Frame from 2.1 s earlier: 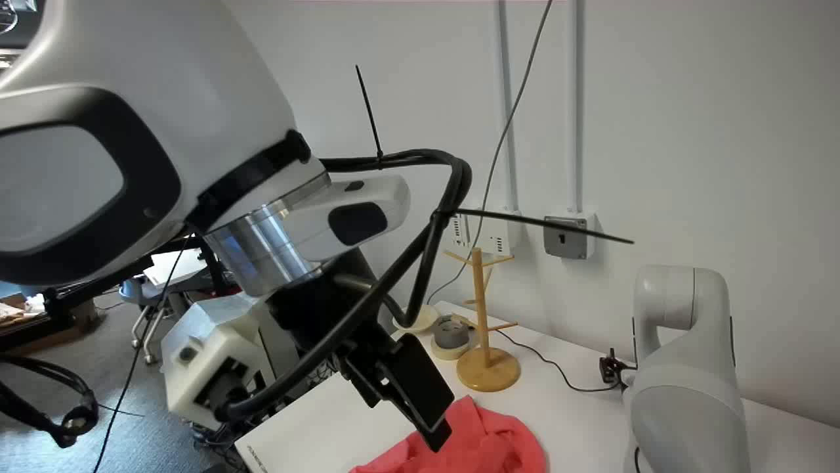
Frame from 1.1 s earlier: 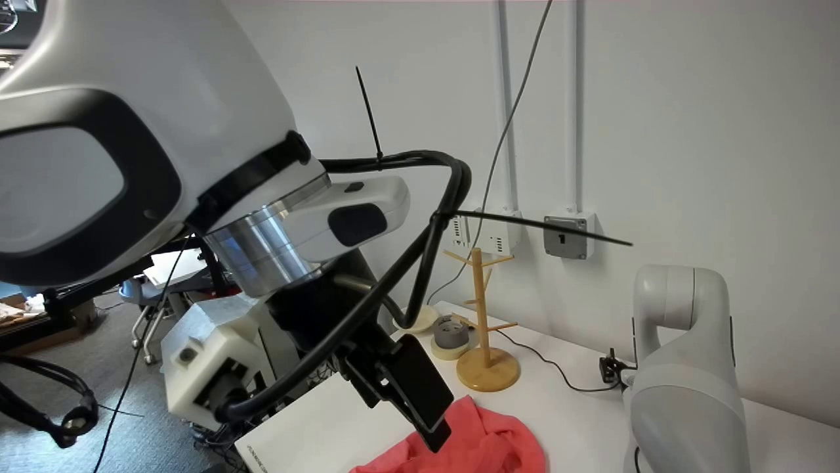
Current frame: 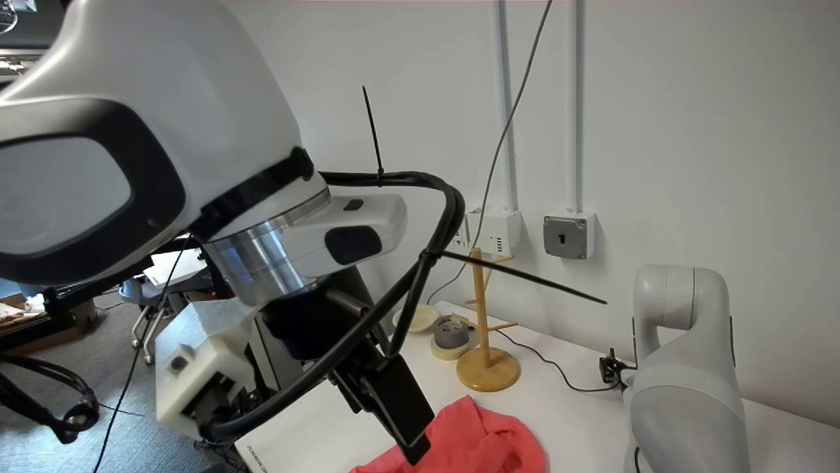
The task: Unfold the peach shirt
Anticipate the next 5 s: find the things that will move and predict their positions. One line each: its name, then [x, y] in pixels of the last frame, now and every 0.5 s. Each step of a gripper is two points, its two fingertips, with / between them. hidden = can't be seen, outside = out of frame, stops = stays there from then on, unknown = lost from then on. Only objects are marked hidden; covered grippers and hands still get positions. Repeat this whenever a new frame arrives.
gripper: [419, 455]/[366, 410] [419, 455]/[366, 410] [435, 304]/[391, 291] [448, 271]/[407, 264] [436, 319]/[398, 306] [428, 358]/[392, 342] [431, 361]/[395, 345] [456, 392]/[419, 373] [467, 421]/[431, 399] [468, 433]/[432, 411] [485, 441]/[449, 419]

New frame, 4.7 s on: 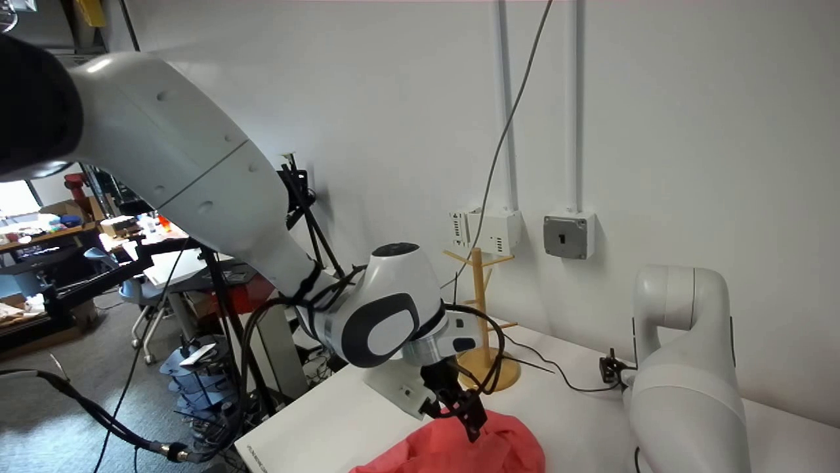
peach shirt: [462, 449] [462, 449] [462, 451] [462, 452] [462, 452] [453, 442] [439, 435] [434, 434] stops
gripper: [473, 437]/[438, 415] [491, 446]/[455, 425] [504, 468]/[468, 445] [499, 472]/[479, 459] [480, 437]/[478, 436] [433, 384]/[431, 383] [393, 348]/[392, 347] [363, 351]/[362, 350] [358, 351]/[348, 349] [363, 357]/[336, 352] [365, 394]/[329, 391]

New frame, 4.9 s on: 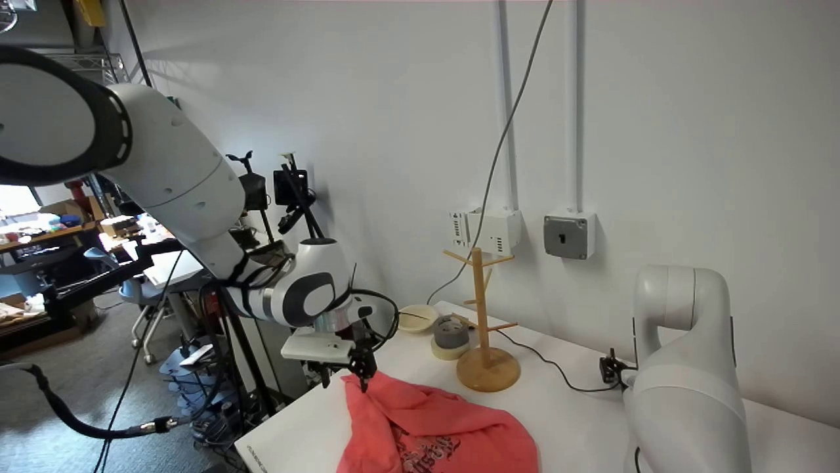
peach shirt: [430, 438] [430, 438] [430, 438] [430, 438] [431, 438] [433, 438] [433, 438] [433, 438] [433, 438] [416, 438] [394, 439]
gripper: [364, 389]/[329, 385] [371, 422]/[332, 420] [378, 450]/[337, 448] outside/[341, 471] outside outside outside [386, 468]/[367, 467] [378, 466]/[376, 466] [349, 462]/[347, 462] [298, 451]/[296, 451]

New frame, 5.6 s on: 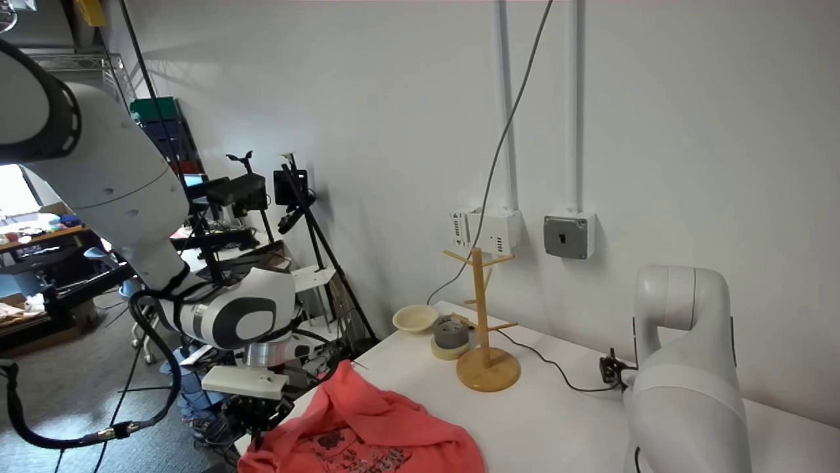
peach shirt: [366, 440] [368, 440] [370, 440] [371, 440] [371, 440] [371, 440] [372, 441] [378, 444] [388, 446] [397, 446] [411, 442]
gripper: [259, 444]/[258, 443] [265, 444]/[252, 442] [259, 441]/[259, 441] [294, 429]/[294, 429] [341, 441]/[341, 441] [365, 469]/[365, 469] outside outside [439, 465]/[438, 465] [454, 456]/[453, 456] [461, 455]/[460, 455]

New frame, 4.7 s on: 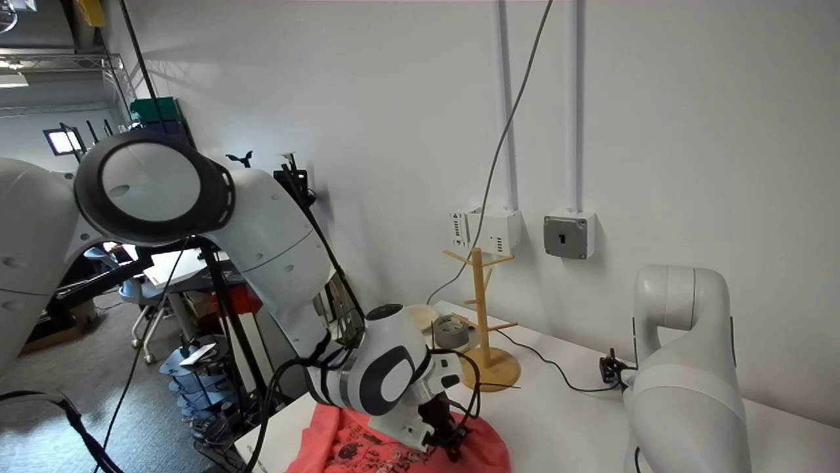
peach shirt: [399, 445] [417, 440] [429, 439] [439, 438] [449, 438] stops
gripper: [454, 457]/[454, 457] [469, 452]/[469, 452] [499, 447]/[499, 447] [512, 448]/[512, 448] [507, 448]/[507, 448] [452, 446]/[452, 446] [392, 466]/[391, 466] outside outside outside outside

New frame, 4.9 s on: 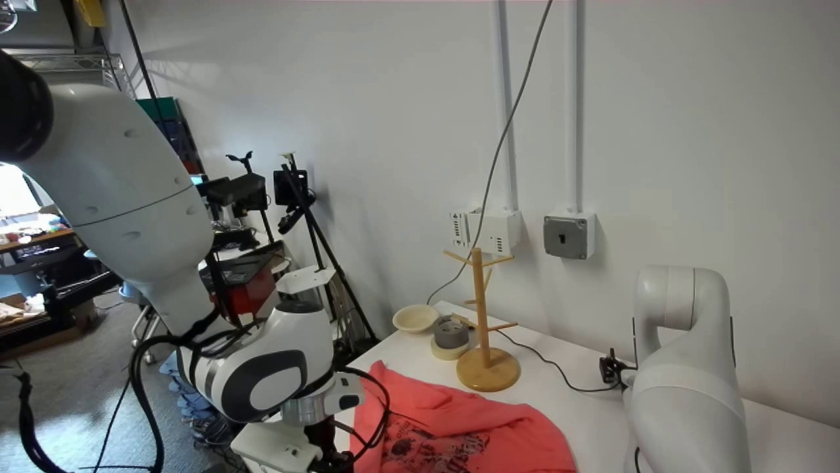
peach shirt: [449, 438] [449, 438] [449, 438] [449, 438] [449, 438] [449, 438] [446, 438] [435, 438] [430, 438] [426, 438] [423, 438]
gripper: outside outside outside outside outside outside outside outside outside outside/[229, 464] [281, 445]/[242, 428]

